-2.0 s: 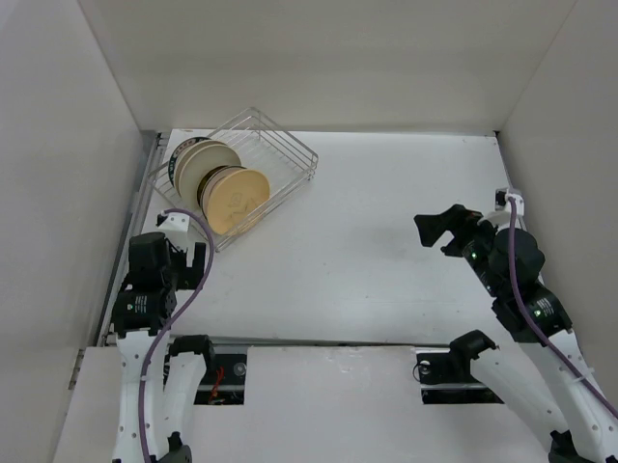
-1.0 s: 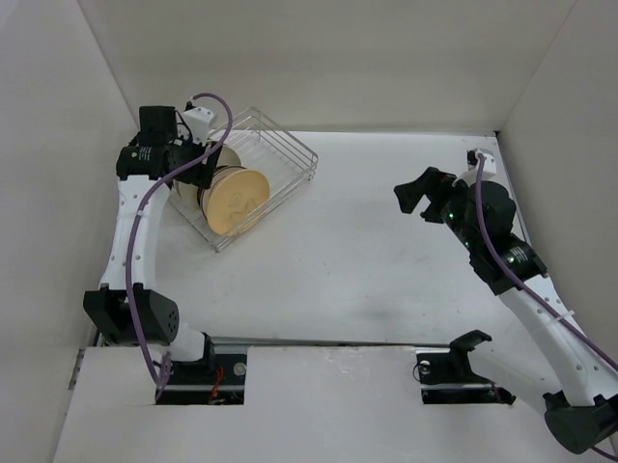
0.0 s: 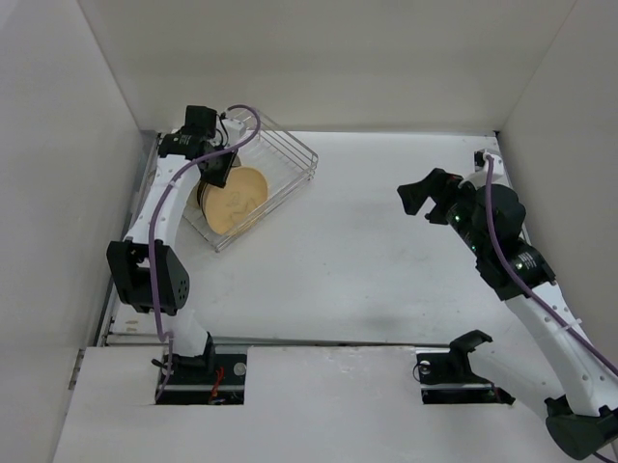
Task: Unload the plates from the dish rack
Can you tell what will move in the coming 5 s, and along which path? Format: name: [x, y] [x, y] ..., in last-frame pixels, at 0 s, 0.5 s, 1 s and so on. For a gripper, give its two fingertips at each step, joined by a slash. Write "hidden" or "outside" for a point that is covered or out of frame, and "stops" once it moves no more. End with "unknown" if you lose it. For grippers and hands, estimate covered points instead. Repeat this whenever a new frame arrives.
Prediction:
pale orange plate: [236, 200] [239, 163] [283, 198] [301, 206] [305, 207] [318, 212] [380, 208] [382, 220] stops
white plate with dark rim: [231, 197] [231, 197] [231, 197] [231, 197] [231, 197] [231, 197] [231, 197] [231, 197] [231, 197] [230, 188] [237, 162]
robot's left gripper: [217, 181]/[223, 183] [206, 150]/[211, 152] [253, 178]/[255, 178] [269, 185]/[271, 185] [271, 185]/[273, 185] [233, 163]/[269, 174] [186, 163]/[223, 175] [185, 169]/[219, 184] [202, 177]/[215, 182] [213, 182]/[215, 183] [211, 154]/[214, 154]
robot's right gripper: [401, 186]/[430, 191] [393, 184]/[422, 187] [352, 173]/[373, 168] [327, 185]/[343, 180] [328, 188]/[331, 188] [343, 194]/[344, 194] [418, 206]/[419, 207] [401, 214]/[415, 225] [416, 187]/[435, 201] [424, 185]/[444, 197] [400, 188]/[422, 194]

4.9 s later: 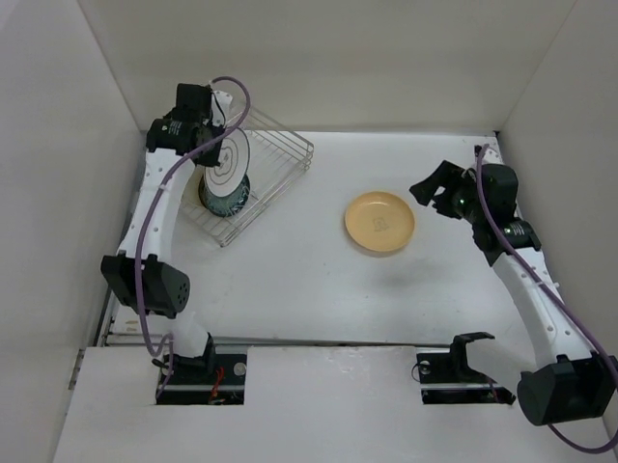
white plate with dark rim: [227, 162] [284, 164] [304, 183] [316, 184] [413, 148] [467, 154] [460, 186] [457, 196] stops
robot's left gripper: [207, 159]/[210, 160] [258, 164]/[260, 164] [282, 182]/[283, 182] [268, 183]/[290, 189] [194, 159]/[234, 164] [175, 168]/[214, 177] [175, 168]/[211, 181] [180, 171]/[215, 185] [184, 171]/[218, 185] [206, 179]/[218, 184] [209, 179]/[215, 181]
robot's right gripper: [411, 188]/[432, 196] [345, 181]/[363, 178] [328, 184]/[340, 183] [336, 183]/[337, 183] [430, 148]/[430, 149] [483, 165]/[483, 166] [470, 193]/[472, 198] [473, 201]/[480, 217] [488, 191]/[498, 216] [496, 181]/[509, 206] [498, 181]/[512, 206]

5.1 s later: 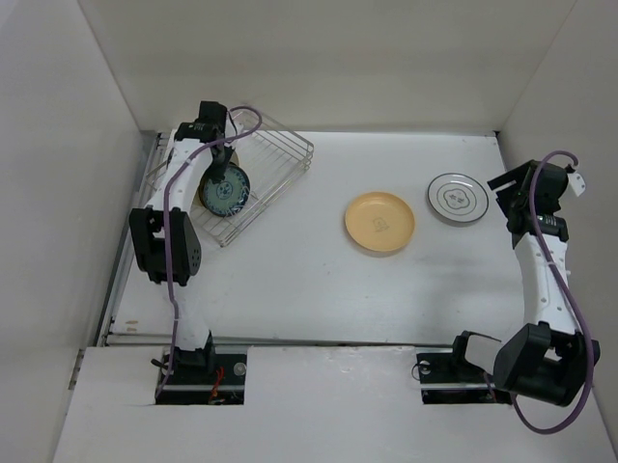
blue patterned plate: [226, 191] [226, 191] [226, 184] [235, 169] [284, 178] [313, 203] [315, 207] [321, 252] [313, 261] stops
robot's left gripper: [209, 179]/[214, 181] [204, 179]/[215, 184] [209, 185]/[211, 185] [208, 163]/[210, 164] [248, 159]/[249, 160] [286, 200]/[288, 200] [273, 200]/[290, 207] [211, 181]/[243, 195] [174, 172]/[207, 186] [191, 173]/[214, 184] [195, 174]/[214, 179]
robot's right gripper: [497, 181]/[511, 206] [497, 181]/[512, 206] [497, 182]/[513, 206] [465, 168]/[486, 183] [382, 181]/[401, 181] [329, 206]/[346, 202] [331, 204]/[331, 204] [335, 249]/[336, 249] [320, 254]/[334, 254] [330, 251]/[350, 251] [333, 235]/[355, 234]

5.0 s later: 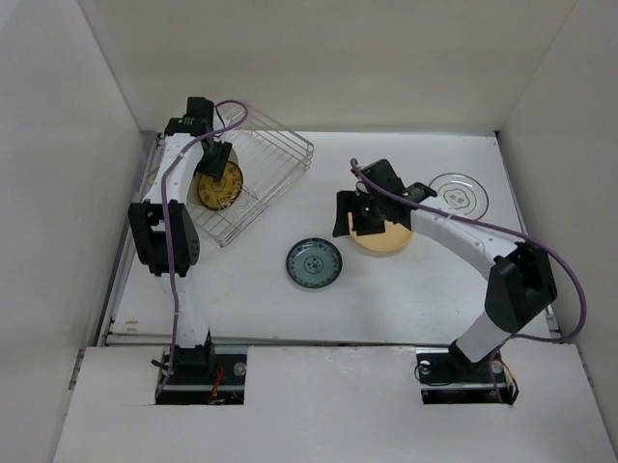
yellow plate with brown rim: [220, 186] [220, 184] [218, 174] [238, 146] [302, 204] [309, 210] [312, 221] [318, 245] [314, 251] [310, 257] [310, 257]
robot's left gripper: [196, 175]/[214, 180] [202, 179]/[205, 180] [199, 172]/[202, 172] [215, 148]/[218, 149] [279, 200]/[280, 200] [286, 204]/[288, 205] [277, 204]/[296, 214] [231, 182]/[264, 191] [216, 175]/[251, 185] [198, 166]/[235, 178] [178, 155]/[196, 162]
robot's right gripper: [334, 234]/[356, 234] [338, 231]/[360, 230] [339, 226]/[362, 225] [334, 209]/[357, 208] [323, 189]/[342, 189] [331, 199]/[338, 199] [334, 212]/[334, 212] [337, 241]/[337, 241] [331, 243]/[339, 244] [331, 253]/[343, 253] [339, 232]/[353, 232]

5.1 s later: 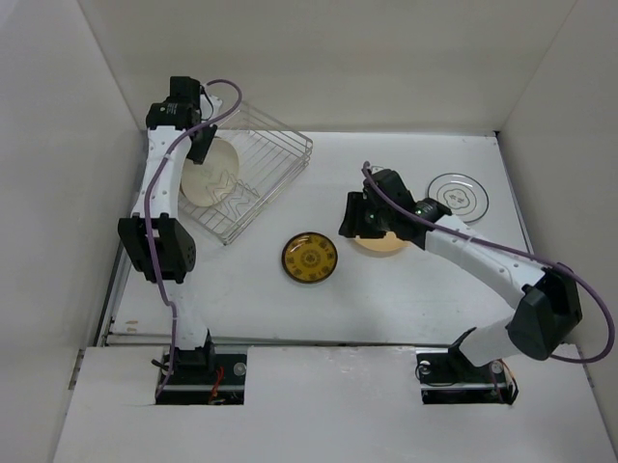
cream plate: [210, 173] [210, 173] [210, 171] [209, 160] [222, 147] [270, 167] [310, 198] [324, 215] [344, 229] [360, 231] [383, 218]
robot's left gripper: [182, 155]/[194, 161] [185, 153]/[196, 158] [187, 161]/[195, 164] [186, 161]/[189, 163] [186, 134]/[189, 135] [237, 154]/[239, 155] [276, 185]/[278, 186] [290, 195]/[291, 197] [308, 208]/[319, 216] [309, 196]/[331, 214] [274, 172]/[304, 189]
robot's right gripper: [340, 231]/[355, 231] [345, 228]/[360, 229] [347, 229]/[362, 230] [348, 229]/[363, 229] [348, 210]/[364, 211] [338, 187]/[367, 190] [331, 192]/[346, 194] [345, 212]/[349, 212] [370, 236]/[373, 237] [379, 241]/[381, 243] [403, 229]/[406, 232]

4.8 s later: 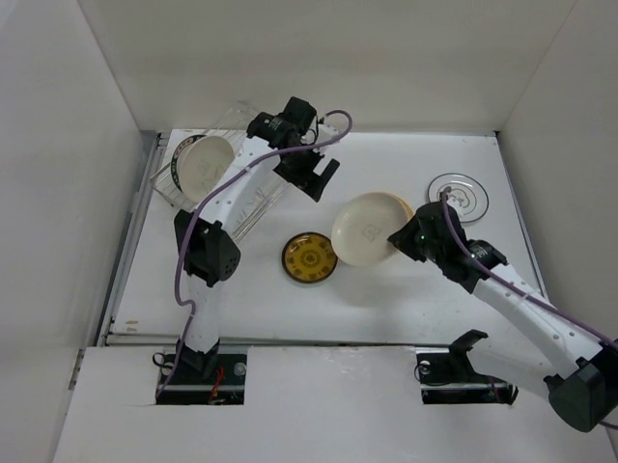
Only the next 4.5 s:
cream plate: [370, 229] [393, 208] [390, 200] [385, 202] [382, 214] [380, 220] stops
robot's left gripper: [291, 180]/[318, 199] [266, 172]/[297, 189] [259, 173]/[290, 189] [254, 170]/[286, 187] [253, 171]/[284, 188] [253, 171]/[284, 188] [252, 169]/[284, 186] [250, 167]/[282, 184] [223, 167]/[258, 182] [211, 164]/[248, 178]
robot's right gripper: [391, 237]/[394, 239] [416, 220]/[419, 222] [408, 211]/[410, 213] [402, 213]/[405, 215] [400, 223]/[402, 226] [396, 218]/[412, 236] [396, 222]/[413, 240] [400, 227]/[417, 244] [402, 229]/[414, 240] [399, 231]/[411, 241]

